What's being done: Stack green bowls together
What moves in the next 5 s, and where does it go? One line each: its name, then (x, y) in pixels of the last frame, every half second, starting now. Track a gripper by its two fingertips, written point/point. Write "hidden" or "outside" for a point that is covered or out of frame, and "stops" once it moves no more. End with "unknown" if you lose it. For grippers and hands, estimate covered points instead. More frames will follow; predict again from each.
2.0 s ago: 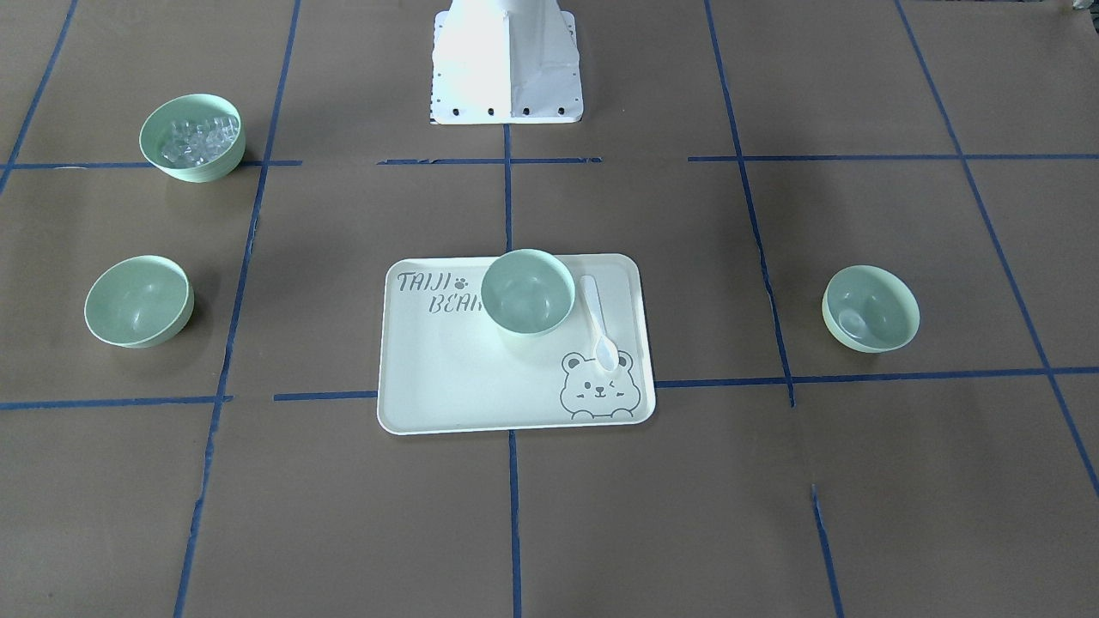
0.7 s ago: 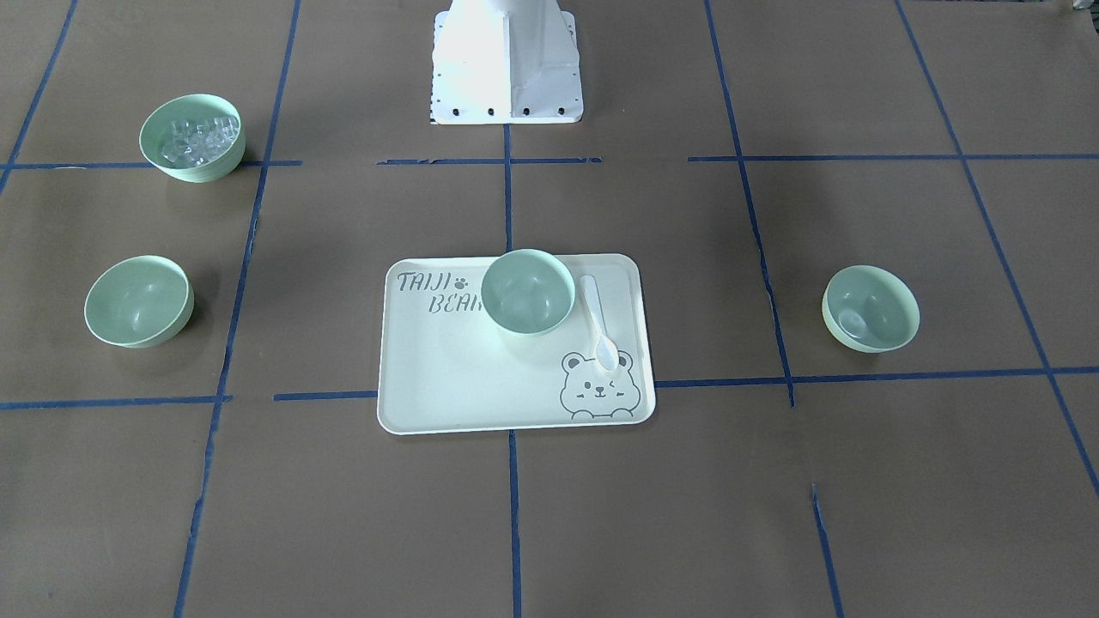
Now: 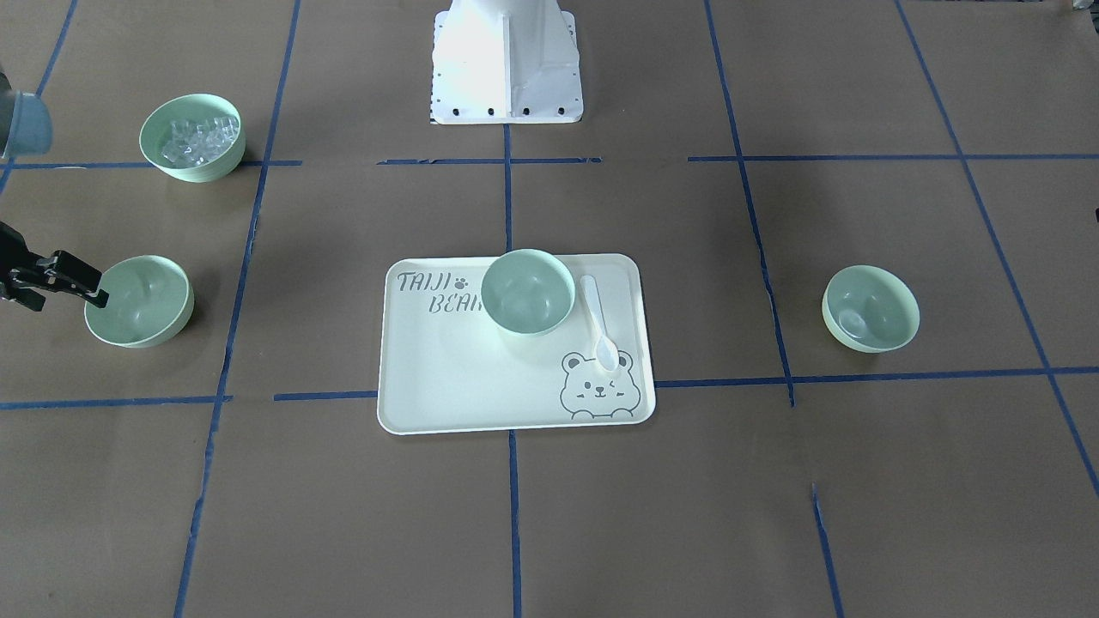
pale green bowl: (139, 302) (154, 298) (169, 295) (317, 277) (461, 265) (523, 264) (532, 267) (535, 272) (536, 278) (537, 285) (531, 288)
robot's left gripper: outside outside outside outside/(1097, 217) outside/(1096, 216) outside/(1096, 215) outside/(1096, 215) outside/(1095, 214) outside/(1095, 214) outside/(1095, 214) outside/(1072, 213)
robot's right gripper: (104, 303)/(44, 306) (125, 314)/(81, 317) (121, 311)/(119, 311) (271, 289)/(269, 289) (434, 262)/(432, 262) (489, 268)/(486, 268) (491, 274)/(488, 274) (490, 281)/(487, 281) (495, 290)/(493, 290) (495, 290)/(493, 290) (512, 287)/(471, 285)

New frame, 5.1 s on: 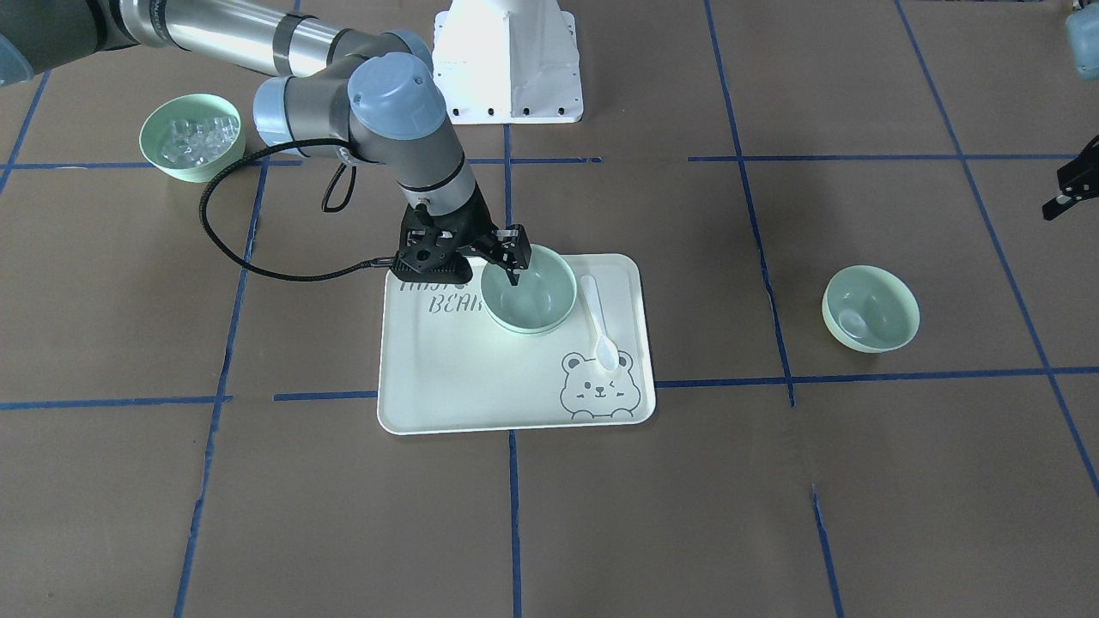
pale green bowl: (871, 309) (871, 309) (871, 309) (857, 308) (774, 299) (691, 291) (602, 279) (522, 267) stops
robot's left gripper: outside/(1050, 215) (980, 264)/(920, 254) (945, 285)/(889, 280) (927, 302)/(876, 297) (890, 305)/(884, 305) (763, 301)/(760, 301) (586, 265)/(583, 265) (567, 261)/(564, 261) (567, 266)/(564, 266) stops
robot's right gripper: (512, 284)/(462, 282) (405, 284)/(343, 282) (348, 289)/(285, 290) (344, 291)/(281, 292) (344, 289)/(280, 291) (319, 285)/(255, 286) (276, 293)/(211, 295) stops

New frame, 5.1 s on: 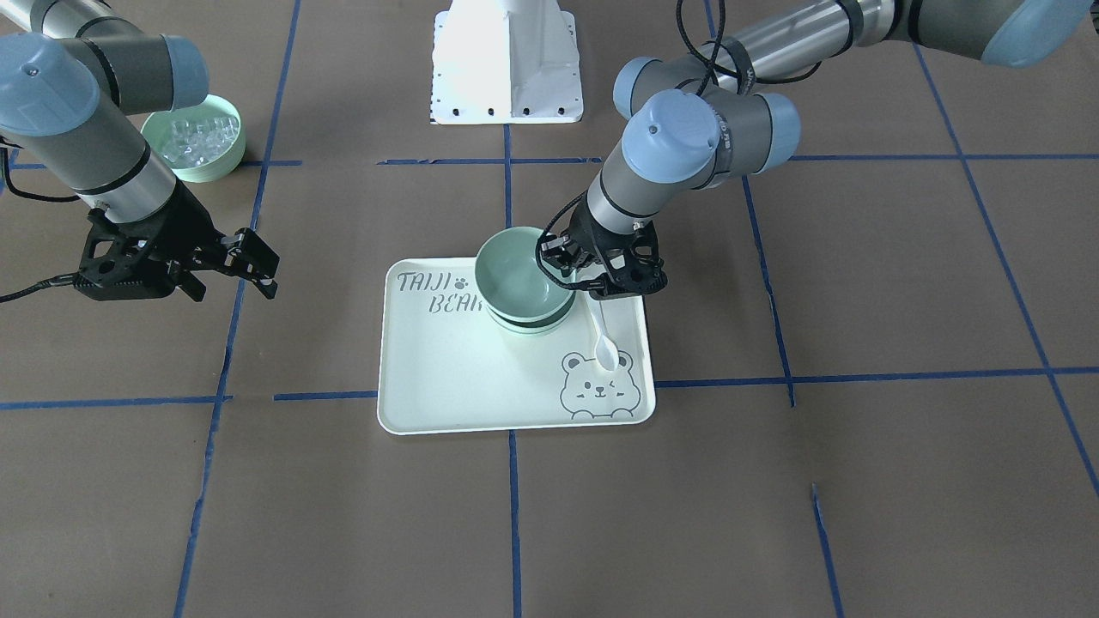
robot's left gripper: (568, 271)/(565, 271) (579, 274)/(555, 276) (634, 264)/(575, 264) (818, 266)/(756, 253) outside/(1021, 254) outside outside outside outside outside outside
robot's right gripper: (272, 295)/(207, 297) (272, 294)/(206, 297) (249, 296)/(182, 298) (53, 309)/outside outside outside outside outside outside outside outside

